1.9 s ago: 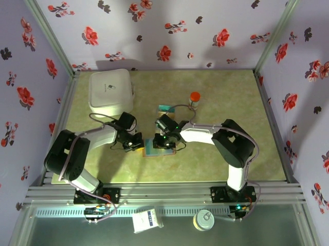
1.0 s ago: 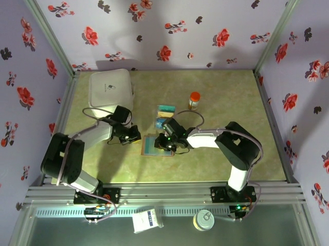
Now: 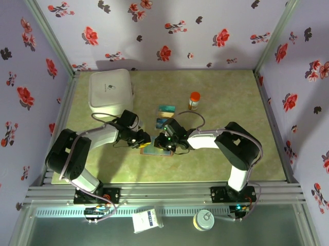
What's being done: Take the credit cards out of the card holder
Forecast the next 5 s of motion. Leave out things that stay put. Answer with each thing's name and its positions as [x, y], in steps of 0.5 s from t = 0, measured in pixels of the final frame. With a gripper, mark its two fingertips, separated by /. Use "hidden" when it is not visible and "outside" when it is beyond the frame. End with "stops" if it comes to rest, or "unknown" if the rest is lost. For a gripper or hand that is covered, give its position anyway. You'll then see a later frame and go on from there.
robot's left gripper: [148, 144]/[150, 143] [150, 142]/[152, 141] [157, 142]/[161, 140] [164, 143]/[170, 141] [163, 139]/[168, 137] [152, 138]/[155, 136] [144, 142]/[145, 141] [142, 145]/[144, 145] [141, 146]/[143, 145] [143, 143]/[143, 143] [145, 144]/[145, 144]
robot's right gripper: [155, 145]/[158, 146] [155, 140]/[158, 141] [169, 133]/[173, 135] [176, 135]/[182, 137] [175, 137]/[181, 139] [161, 136]/[166, 138] [152, 142]/[156, 143] [158, 147]/[162, 148] [158, 145]/[161, 147] [153, 139]/[157, 140] [153, 142]/[156, 143]

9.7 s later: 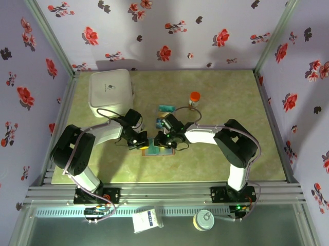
teal credit card: [154, 146] [154, 146] [154, 146] [157, 145] [162, 143] [167, 136] [171, 125] [171, 108] [168, 106] [167, 107] [167, 108]
robot's left gripper: [148, 147]/[148, 147] [147, 147]/[147, 147] [147, 147]/[147, 147] [147, 146]/[147, 146] [147, 145]/[147, 145] [146, 144]/[146, 144] [144, 141]/[144, 141] [142, 143]/[142, 143] [141, 144]/[141, 144] [141, 144]/[141, 144] [133, 138]/[137, 136]
robot's right gripper: [156, 145]/[159, 146] [156, 145]/[157, 145] [157, 144]/[158, 145] [159, 144]/[160, 144] [164, 141]/[164, 141] [169, 135]/[169, 135] [172, 124]/[172, 124] [172, 107]/[172, 107] [169, 102]/[169, 102] [168, 106]/[168, 105] [175, 105]/[178, 101]

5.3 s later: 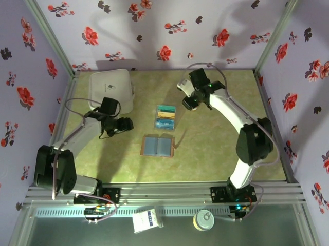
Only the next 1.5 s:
robot's left gripper: [119, 131]/[130, 127] [94, 127]/[111, 119] [78, 128]/[96, 121] [82, 124]/[100, 119]
robot's right gripper: [187, 104]/[193, 98] [210, 109]/[228, 103] [219, 117]/[237, 118] [221, 113]/[239, 115]

